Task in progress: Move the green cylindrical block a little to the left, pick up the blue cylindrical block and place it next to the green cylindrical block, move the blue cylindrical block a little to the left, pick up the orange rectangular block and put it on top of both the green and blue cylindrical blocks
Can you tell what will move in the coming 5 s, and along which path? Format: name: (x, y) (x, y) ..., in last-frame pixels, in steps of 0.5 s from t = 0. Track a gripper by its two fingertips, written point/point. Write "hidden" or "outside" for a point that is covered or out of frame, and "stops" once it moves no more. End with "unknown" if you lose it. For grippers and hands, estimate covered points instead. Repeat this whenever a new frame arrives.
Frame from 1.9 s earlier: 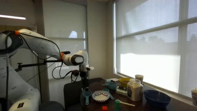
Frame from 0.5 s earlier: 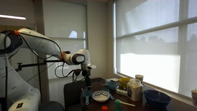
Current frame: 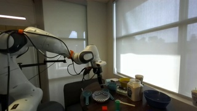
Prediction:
green cylindrical block: (118, 105) (118, 105) (118, 105) (118, 105) (118, 105) (118, 105) (117, 105) (117, 105) (115, 103) stops
gripper: (102, 87)/(102, 83) (110, 95)/(111, 89) (110, 95)/(111, 89) (114, 98)/(113, 92) (115, 100)/(114, 94) (119, 104)/(116, 97) (119, 106)/(117, 100) (118, 104)/(117, 102) (117, 102)/(115, 100) (117, 102)/(114, 98) (120, 98)/(115, 92)

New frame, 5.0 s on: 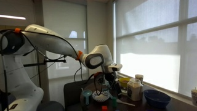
gripper: (120, 98)/(115, 92) (122, 104)/(119, 97) (120, 109)/(118, 101) outside/(116, 107) outside/(115, 109) outside outside/(118, 109) (119, 100)/(118, 97) (118, 102)/(117, 99) (118, 105)/(117, 102) (117, 106)/(117, 103)

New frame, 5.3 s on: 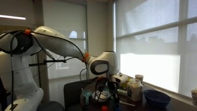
gripper: (117, 107)/(116, 103) (117, 108)/(116, 104) (118, 110)/(116, 101) (119, 110)/(116, 100) (118, 109)/(115, 99) (116, 108)/(114, 97) (116, 108)/(113, 97) (115, 107)/(112, 96) (115, 107)/(111, 97) (116, 107)/(113, 97) (117, 108)/(113, 98)

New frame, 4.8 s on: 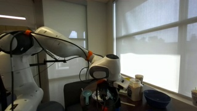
gripper: (117, 108)/(113, 97) (117, 109)/(113, 98) (117, 108)/(113, 98) (117, 108)/(113, 97) (117, 108)/(113, 97) (118, 108)/(113, 98) (118, 107)/(113, 97) (118, 106)/(113, 96) (119, 101)/(113, 92) (113, 103)/(109, 95) (107, 107)/(104, 99)

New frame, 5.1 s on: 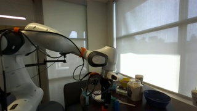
orange rectangular block: (105, 110) (105, 110) (105, 110) (107, 104) (109, 94) (111, 93) (113, 95) (114, 95) stops
gripper: (106, 108)/(103, 100) outside/(102, 103) outside/(105, 108) (108, 106)/(107, 102) (111, 92)/(109, 89) (113, 93)/(111, 90) (115, 94)/(113, 92) (116, 94)/(114, 92) stops

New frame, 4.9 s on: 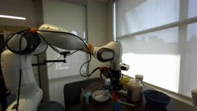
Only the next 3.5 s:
gripper: (117, 95)/(115, 92) (117, 95)/(115, 93) (117, 95)/(115, 93) (117, 95)/(115, 93) (118, 96)/(114, 91) (121, 91)/(114, 86) (120, 84)/(114, 79) (121, 82)/(115, 76)

